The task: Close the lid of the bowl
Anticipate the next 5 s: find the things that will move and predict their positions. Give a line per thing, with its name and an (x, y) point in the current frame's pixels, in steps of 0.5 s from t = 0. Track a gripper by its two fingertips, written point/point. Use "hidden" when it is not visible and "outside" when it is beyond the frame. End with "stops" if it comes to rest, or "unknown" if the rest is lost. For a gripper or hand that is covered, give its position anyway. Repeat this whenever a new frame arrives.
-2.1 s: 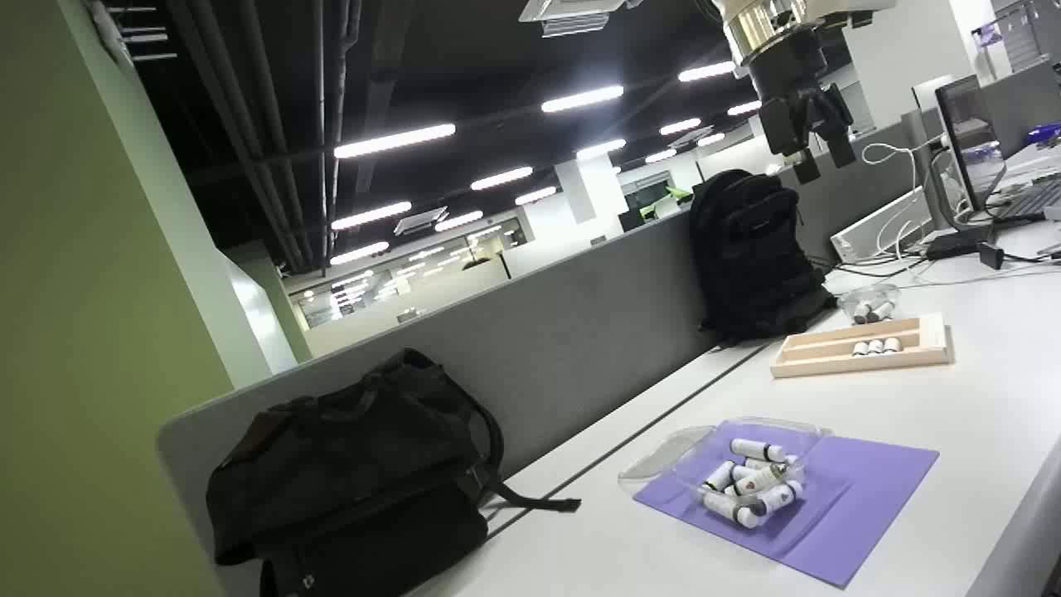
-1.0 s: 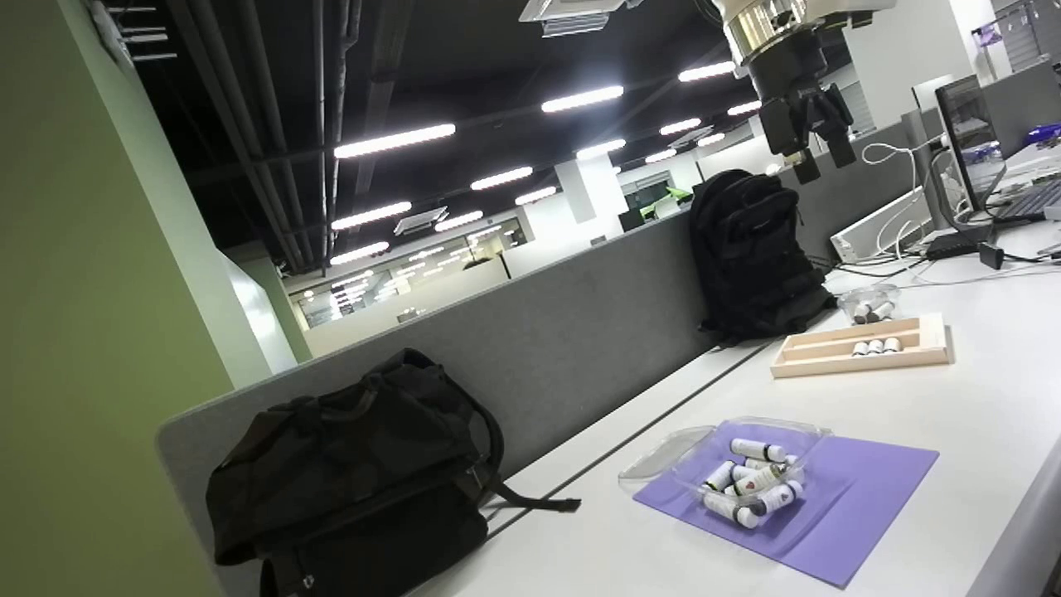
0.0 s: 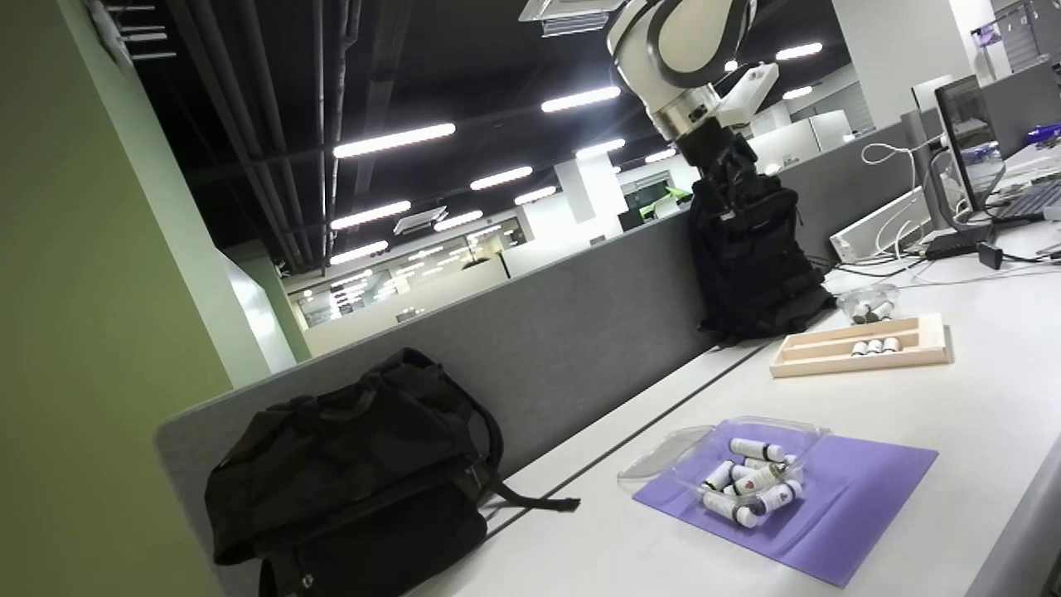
gripper: (757, 194)/(741, 225) (689, 241)/(679, 275) (689, 242)/(678, 276) (689, 242)/(679, 276) (669, 247)/(660, 282) (627, 271)/(623, 308) (620, 278)/(621, 311) (619, 278)/(621, 310) (616, 284)/(617, 316) (623, 289)/(616, 324) (614, 310)/(608, 338)

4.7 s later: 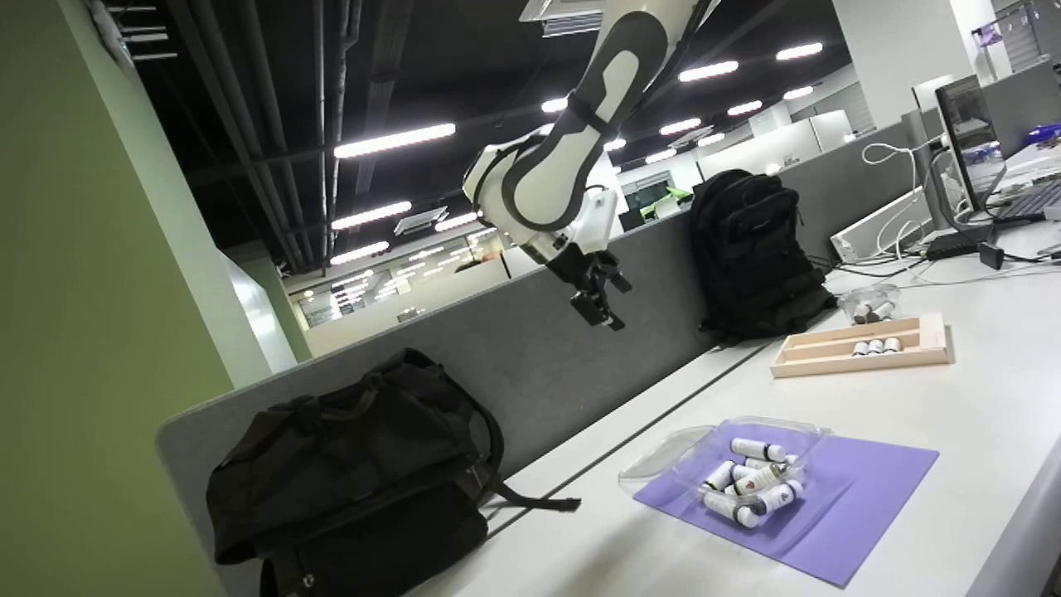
gripper: (626, 292)/(620, 327) (606, 322)/(599, 343) (608, 330)/(604, 340) (608, 332)/(604, 343) (616, 376)/(615, 389) (634, 422)/(639, 441) (626, 449)/(636, 475) (619, 467)/(630, 497) (623, 458)/(637, 488) (628, 445)/(644, 475) (645, 428)/(662, 457)

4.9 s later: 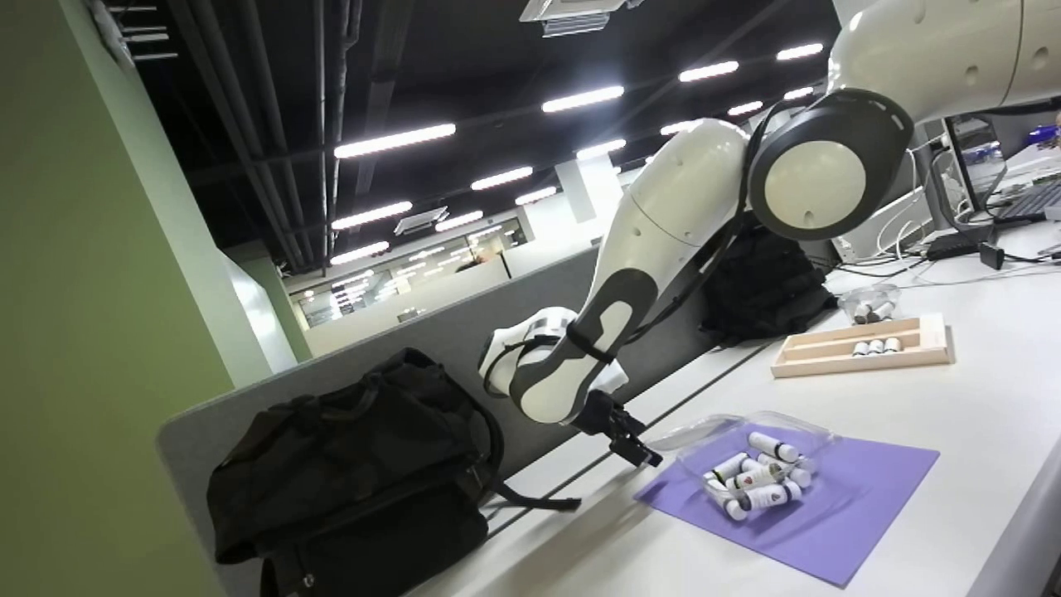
clear plastic clamshell container with small bottles: (748, 466) (752, 463) (753, 463) (753, 463) (753, 463) (763, 463) (786, 464) (798, 464) (800, 464) (802, 458) (806, 448)
purple mat: (797, 494) (797, 494) (797, 494) (797, 494) (797, 494) (809, 495) (837, 497) (851, 497) stops
gripper: (641, 431)/(657, 461) (658, 422)/(675, 451) (664, 427)/(682, 457) (664, 427)/(681, 457) (640, 437)/(660, 465) (647, 453)/(668, 469) (672, 461)/(691, 470) (689, 466)/(702, 472) (703, 466)/(705, 467) (719, 455)/(719, 455) (741, 431)/(741, 431)

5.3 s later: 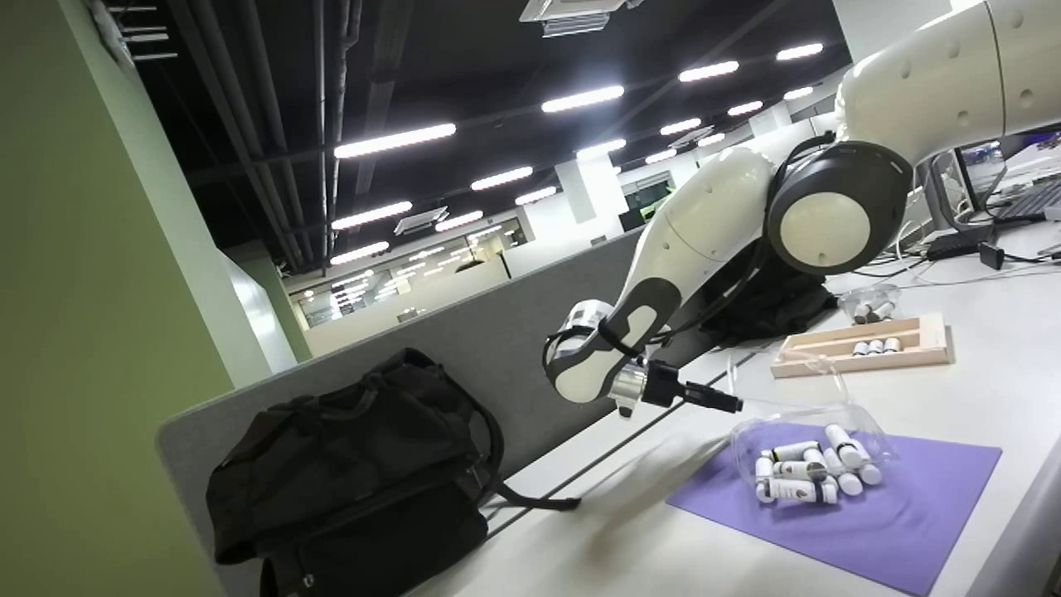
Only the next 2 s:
gripper: (750, 409)/(750, 409) (766, 378)/(767, 378) (778, 385)/(780, 381) (744, 398)/(748, 389) (678, 367)/(686, 363)

